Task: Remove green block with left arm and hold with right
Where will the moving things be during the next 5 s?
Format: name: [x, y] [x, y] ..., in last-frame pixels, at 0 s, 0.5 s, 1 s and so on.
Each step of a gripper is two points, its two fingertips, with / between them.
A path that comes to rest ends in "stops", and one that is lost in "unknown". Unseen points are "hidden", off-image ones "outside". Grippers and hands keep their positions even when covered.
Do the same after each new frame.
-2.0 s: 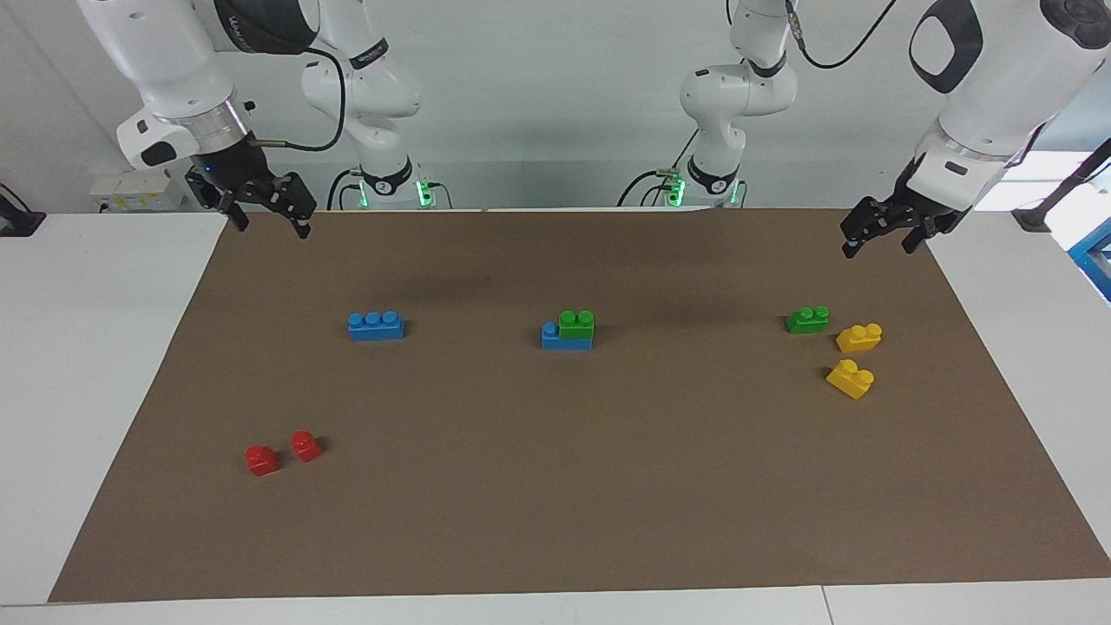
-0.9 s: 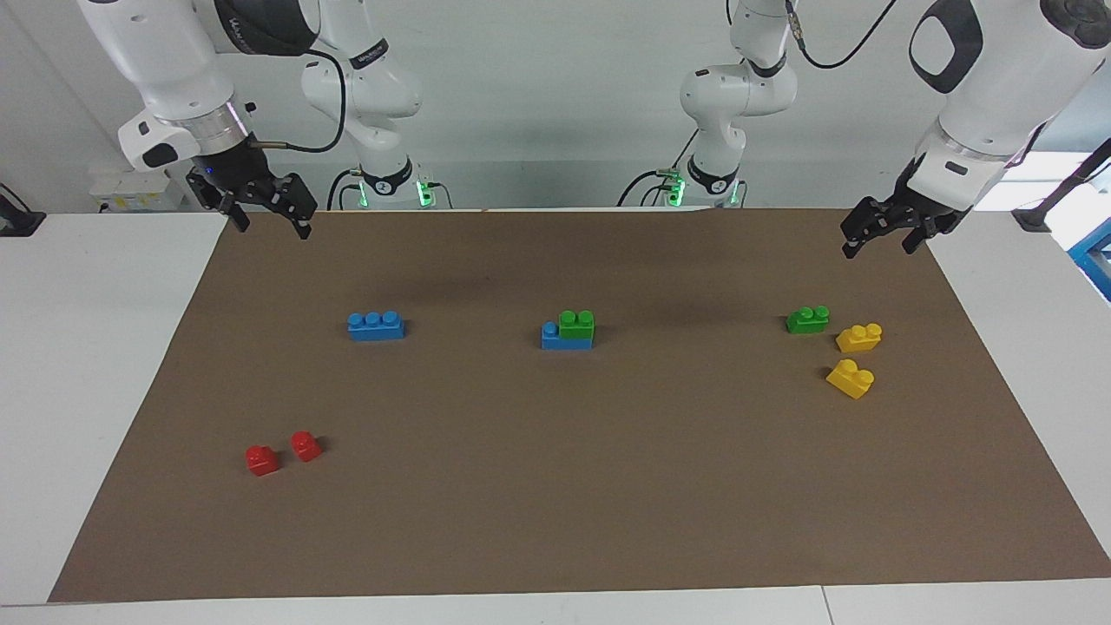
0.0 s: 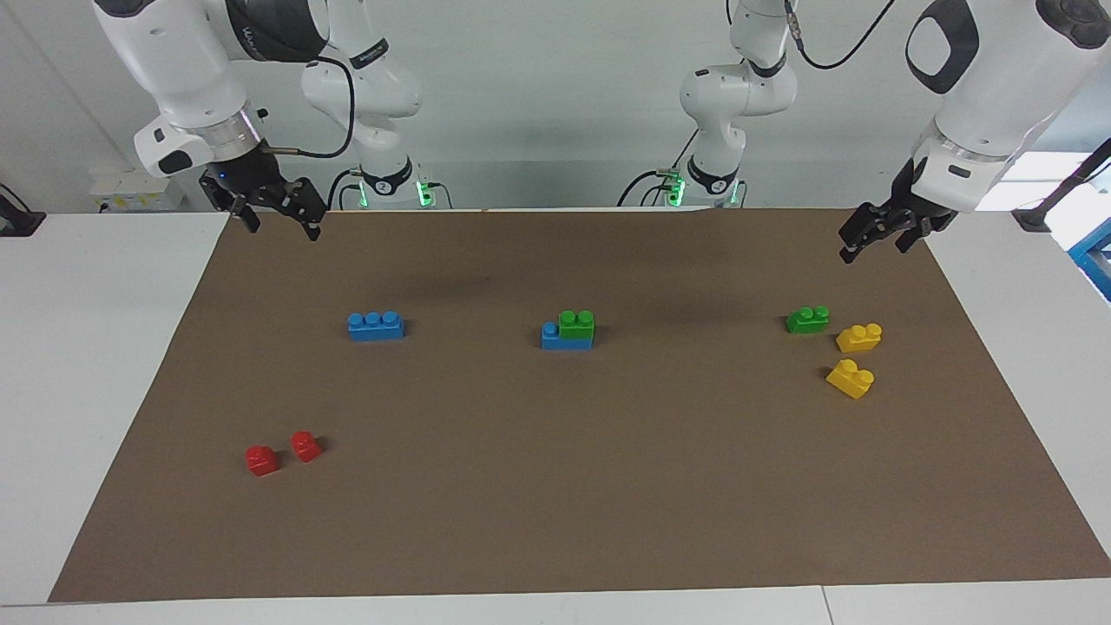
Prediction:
robot's left gripper: [849, 258]/[901, 248] [839, 274]/[868, 248] [825, 293]/[823, 252] [806, 293]/[796, 251] [738, 291]/[722, 250] [659, 293]/[646, 254] [615, 312]/[603, 274] [603, 325]/[592, 287] [604, 330]/[591, 292] [601, 328]/[588, 291] [589, 331]/[578, 293]
robot's right gripper: [258, 228]/[314, 236] [289, 231]/[341, 245] [365, 242]/[397, 268] [443, 265]/[466, 296] [481, 274]/[499, 308] [493, 282]/[507, 318] [503, 294]/[514, 331] [522, 298]/[527, 337] [532, 307]/[535, 346] [542, 308]/[546, 346] [547, 311]/[549, 350]

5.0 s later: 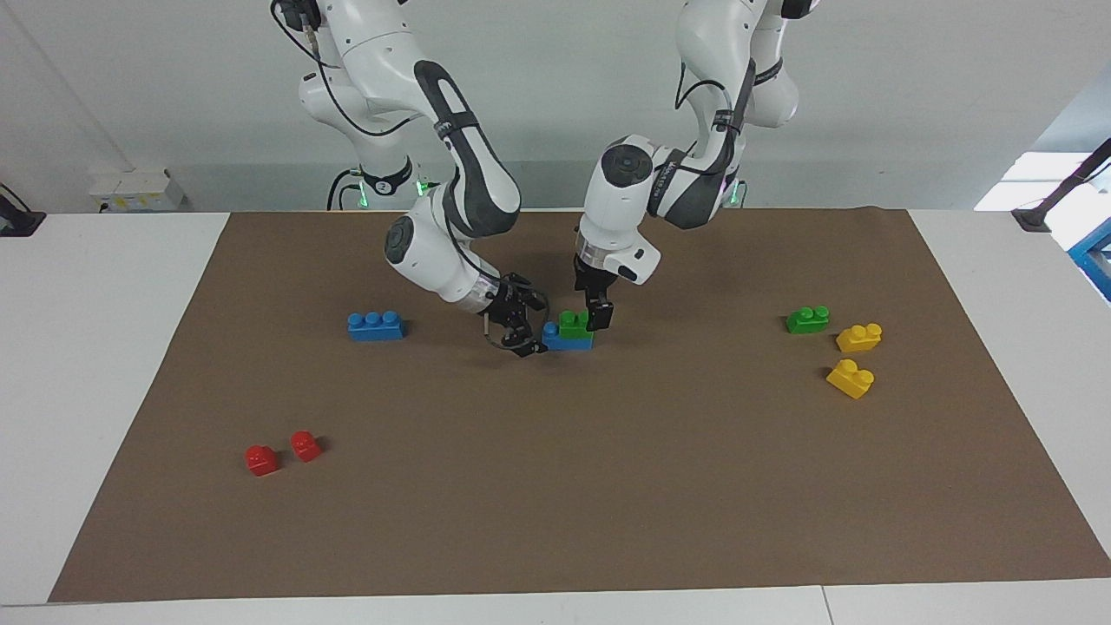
green block: [576, 325] [576, 325] [576, 324] [576, 323] [576, 323] [575, 321] [575, 321] [579, 319] [619, 308] [665, 313] [745, 325]
long blue block: [566, 337] [566, 337] [566, 336] [567, 334] [568, 333] [568, 333] [568, 333] [572, 333] [569, 333] [565, 333] [505, 338]
robot's left gripper: [589, 331]/[578, 294] [589, 336]/[577, 298] [590, 337]/[578, 300] [588, 338]/[575, 301] [588, 339]/[575, 302] [584, 335]/[577, 315] [582, 332]/[578, 319] [586, 330]/[581, 317] [628, 318]/[621, 305] [685, 327]/[680, 312] [766, 343]/[763, 327]
robot's right gripper: [547, 312]/[549, 350] [551, 317]/[554, 355] [551, 320]/[554, 354] [556, 331]/[558, 347] [556, 332]/[558, 345] [556, 332]/[558, 345] [556, 332]/[558, 346] [558, 333]/[561, 346] [556, 333]/[558, 346] [554, 333]/[556, 347] [502, 337]/[506, 352]

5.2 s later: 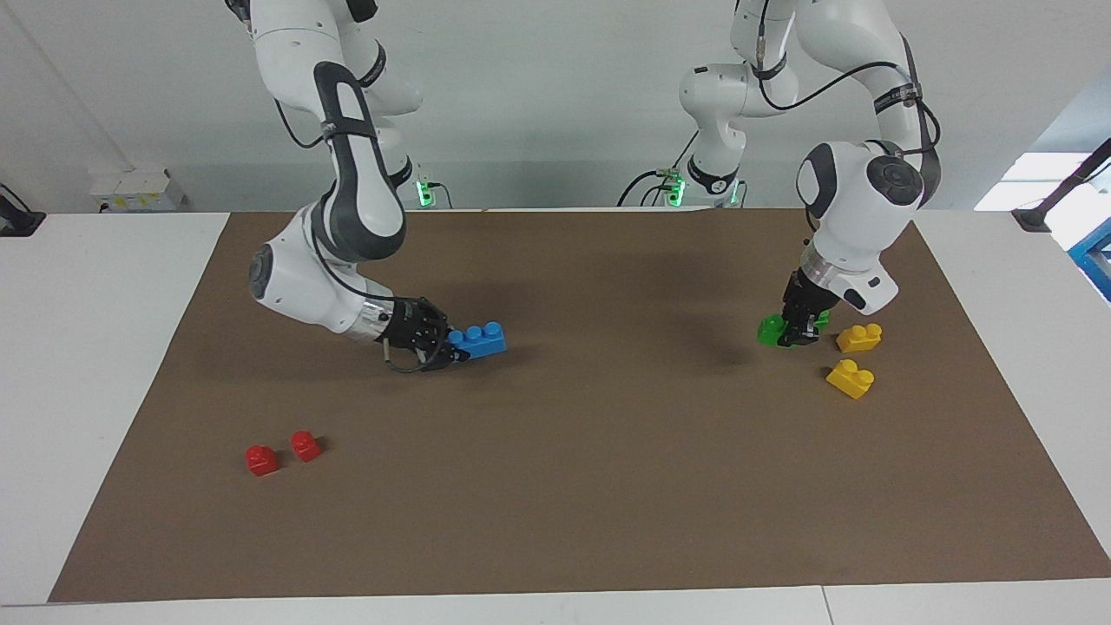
green block: [776, 330] [783, 342] [780, 356] stops
long blue block: [477, 340] [419, 351] [383, 355] [363, 356] [357, 355] stops
robot's left gripper: [784, 344]/[782, 329] [789, 362]/[790, 348] [785, 375]/[787, 362] [782, 383]/[789, 359] [808, 386]/[816, 350] [840, 372]/[853, 336] [856, 341]/[891, 317] [866, 290]/[917, 281] [871, 270]/[926, 265] [867, 270]/[921, 265] [863, 274]/[918, 269]
robot's right gripper: [466, 342]/[469, 357] [399, 355]/[401, 370] [364, 357]/[366, 371] [351, 357]/[353, 372] [349, 356]/[350, 370] [343, 353]/[344, 370] [330, 341]/[332, 376] [320, 307]/[324, 342] [303, 249]/[326, 274] [256, 216]/[308, 223] [237, 202]/[298, 204]

